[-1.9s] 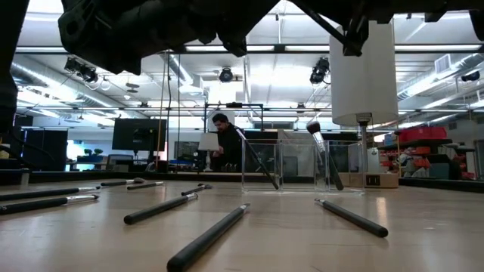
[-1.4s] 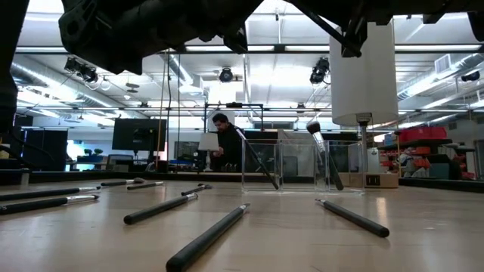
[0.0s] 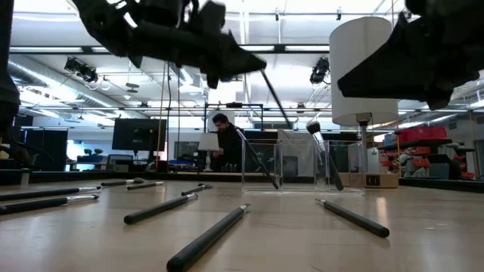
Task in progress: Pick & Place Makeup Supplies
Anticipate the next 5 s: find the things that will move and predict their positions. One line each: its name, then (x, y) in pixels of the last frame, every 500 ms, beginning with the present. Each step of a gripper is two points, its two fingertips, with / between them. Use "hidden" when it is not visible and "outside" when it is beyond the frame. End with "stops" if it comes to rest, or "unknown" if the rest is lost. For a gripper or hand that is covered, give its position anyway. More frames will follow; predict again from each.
slim black makeup brush: (274, 93) (292, 132) (313, 154) (302, 160) stops
robot's left gripper: (265, 69)/(265, 68) (285, 102)/(285, 101) (304, 120)/(305, 119) (294, 134)/(299, 129) (258, 97)/(260, 90) (152, 86)/(153, 84) (119, 138)/(119, 135) (130, 132)/(139, 129) (119, 160)/(135, 159) (121, 163)/(136, 162) (129, 157)/(142, 154)
robot's right gripper: (339, 86)/(342, 92) (330, 92)/(335, 96) (330, 91)/(335, 96) (330, 91)/(335, 96) (330, 92)/(335, 96) (327, 95)/(331, 99) (321, 120)/(327, 122) (308, 138)/(313, 137) (303, 135)/(305, 134) (343, 104)/(340, 108) (347, 150)/(347, 150)

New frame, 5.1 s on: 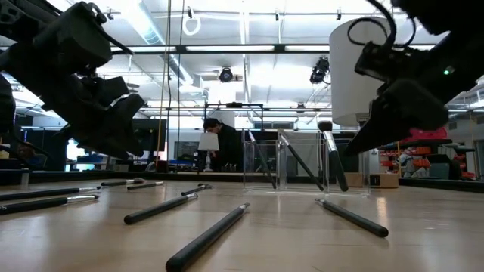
fluffy blush brush: (123, 182) (123, 182) (123, 182) (123, 182) (123, 182) (123, 182) (120, 181) (130, 165) (172, 103) (228, 74) (245, 69)
robot's left gripper: (129, 156)/(142, 153) (128, 157)/(142, 155) (121, 160)/(136, 160) (114, 181)/(134, 183) (116, 188)/(124, 189) (118, 190)/(119, 190) (122, 184)/(123, 184) (137, 162)/(138, 162) (188, 98)/(188, 97) (237, 69)/(237, 68) (271, 52)/(271, 51)
robot's right gripper: (347, 153)/(347, 153) (348, 157)/(348, 157) (342, 133)/(341, 134) (338, 131)/(338, 131) (338, 131)/(338, 131) (341, 130)/(341, 130) (344, 129)/(343, 129) (336, 123)/(336, 123) (321, 98)/(321, 99) (292, 88)/(294, 96) (282, 49)/(287, 62)

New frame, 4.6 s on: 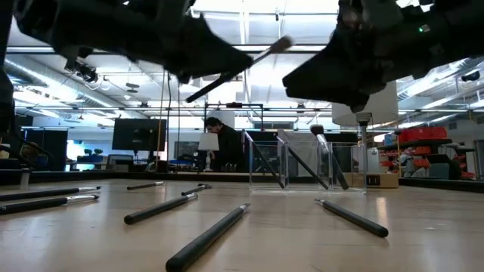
fluffy blush brush: (239, 71) (246, 69) (254, 67) (261, 65) (297, 78) (334, 90) (347, 122) (343, 146) (340, 152) stops
robot's left gripper: (252, 62)/(252, 61) (271, 52)/(271, 51) (271, 52)/(272, 51) (269, 61)/(272, 57) (242, 58)/(256, 56) (247, 63)/(260, 60) (247, 66)/(260, 64) (247, 66)/(260, 64) (246, 68)/(259, 66) (246, 68)/(259, 66) (233, 63)/(248, 60)
robot's right gripper: (284, 81)/(288, 91) (282, 48)/(287, 60) (282, 45)/(284, 50) (283, 49)/(284, 49) (327, 39)/(327, 40) (350, 68)/(350, 68) (346, 108)/(346, 108) (335, 130)/(335, 131) (331, 130)/(334, 132) (337, 98)/(340, 103) (356, 77)/(353, 91)

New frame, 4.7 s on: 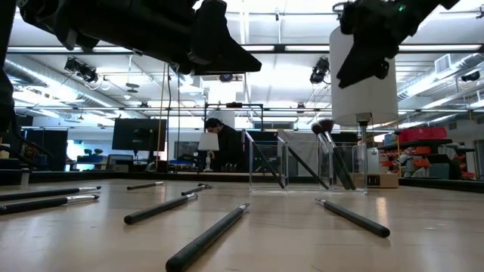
robot's left gripper: (245, 68)/(259, 66) (223, 47)/(236, 37) (142, 121)/(154, 115) (135, 163)/(155, 162) (141, 187)/(154, 190) (144, 194)/(145, 194) (150, 188)/(150, 188) (165, 181)/(165, 181) (167, 182)/(168, 182) (167, 177)/(175, 176) (163, 194)/(169, 195)
robot's right gripper: (338, 77)/(340, 85) (402, 86)/(391, 104) (413, 102)/(401, 118) (398, 104)/(391, 118) (394, 100)/(388, 114) (394, 98)/(387, 112) (394, 98)/(387, 112) (394, 97)/(387, 112) (393, 97)/(387, 111) stops

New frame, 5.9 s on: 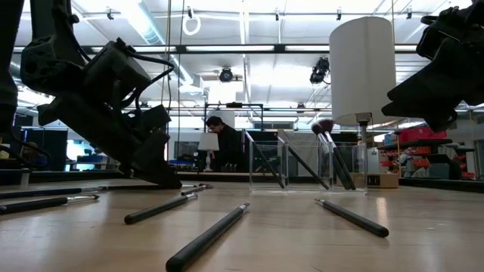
small black eyeshadow brush: (148, 187) (146, 186) (143, 184) (141, 184) (139, 185) stops
robot's left gripper: (163, 203)/(164, 204) (167, 200)/(168, 200) (172, 186)/(172, 186) (186, 168)/(186, 168) (174, 187)/(176, 188) (170, 162)/(175, 160) (144, 165)/(154, 163) (146, 183)/(156, 186) (150, 193)/(155, 195) (148, 198)/(149, 198) (152, 191)/(152, 191)
robot's right gripper: (389, 96)/(384, 110) (390, 96)/(384, 110) (390, 96)/(384, 110) (389, 95)/(384, 109) (389, 95)/(384, 109) (378, 96)/(375, 109) stops

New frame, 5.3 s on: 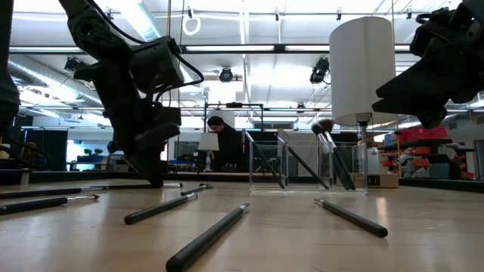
robot's left gripper: (153, 188)/(154, 189) (162, 177)/(162, 177) (160, 176)/(164, 176) (152, 183)/(160, 184) (155, 181)/(164, 182) (161, 193)/(169, 197) (159, 200)/(160, 201) (162, 198)/(163, 198) (171, 193)/(171, 193) (178, 178)/(179, 178) (181, 174)/(181, 174)

